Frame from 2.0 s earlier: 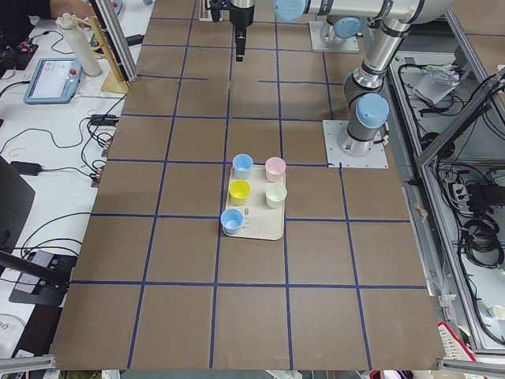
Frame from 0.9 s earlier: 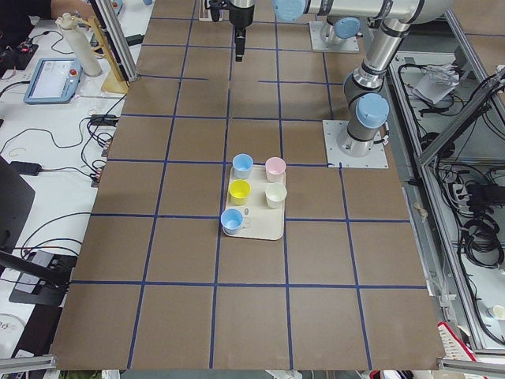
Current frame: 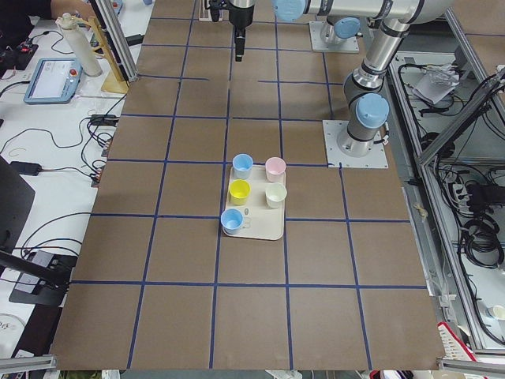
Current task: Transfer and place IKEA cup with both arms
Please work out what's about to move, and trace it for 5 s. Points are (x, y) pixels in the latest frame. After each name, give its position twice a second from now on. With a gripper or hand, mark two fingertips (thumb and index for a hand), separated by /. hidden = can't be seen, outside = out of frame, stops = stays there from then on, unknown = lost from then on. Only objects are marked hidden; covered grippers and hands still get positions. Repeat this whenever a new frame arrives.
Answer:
human hand: (89, 12)/(95, 17) (91, 15)/(94, 21) (91, 16)/(94, 23) (91, 14)/(95, 20) (90, 11)/(95, 16) (90, 11)/(95, 17) (88, 12)/(93, 18) (80, 15)/(84, 21) (72, 17)/(75, 24) (71, 18)/(72, 25) (70, 18)/(70, 26)

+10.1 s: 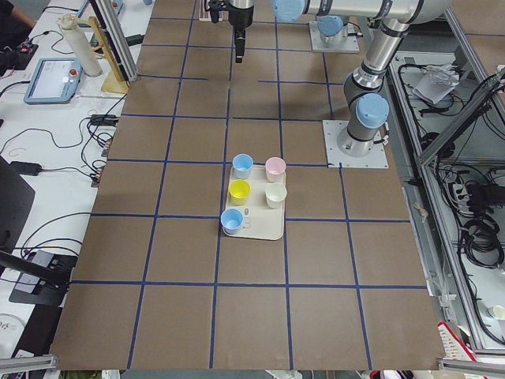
robot's left gripper: (239, 63)/(238, 47) (239, 63)/(238, 47) (238, 62)/(237, 46) (239, 59)/(238, 43) (241, 57)/(241, 40) (245, 73)/(243, 49) (244, 76)/(241, 51) (241, 50)/(236, 28) (239, 36)/(233, 15) (239, 28)/(234, 6) (243, 24)/(239, 3)
robot's right gripper: outside outside outside outside outside outside outside outside outside/(243, 2) stops

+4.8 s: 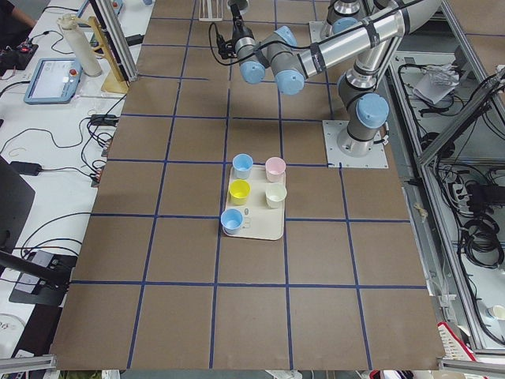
grey cup: (238, 5) (238, 4) (238, 3) (238, 3) (238, 2) (245, 30) (254, 71) (264, 113) hidden hidden hidden
robot's left gripper: (242, 25)/(237, 3) (242, 22)/(238, 6) (240, 14)/(239, 9) (239, 9)/(239, 8) (240, 10)/(240, 9) (249, 37)/(249, 36) (253, 75)/(253, 74) (260, 116)/(260, 115) (275, 167)/(276, 166) (281, 209)/(281, 208) (275, 223)/(275, 222)
robot's right gripper: outside/(243, 3) outside/(244, 2) outside/(244, 2) outside/(244, 4) outside/(243, 2) outside outside outside outside outside outside

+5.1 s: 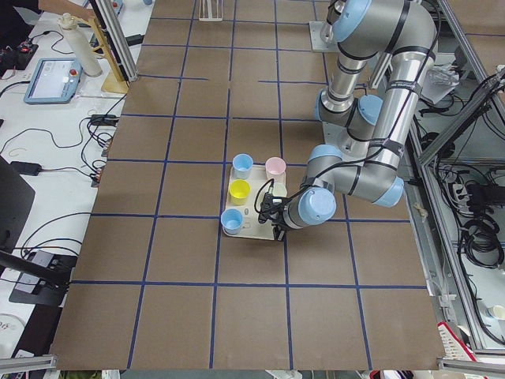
robot's left gripper: (274, 224)/(274, 223) (270, 233)/(270, 232) (270, 232)/(270, 231) (270, 234)/(271, 233) (270, 236)/(270, 235) (270, 238)/(272, 228) (262, 223)/(268, 197) (241, 163)/(246, 140) (230, 103)/(231, 85) (239, 66)/(239, 51) (240, 61)/(239, 46)

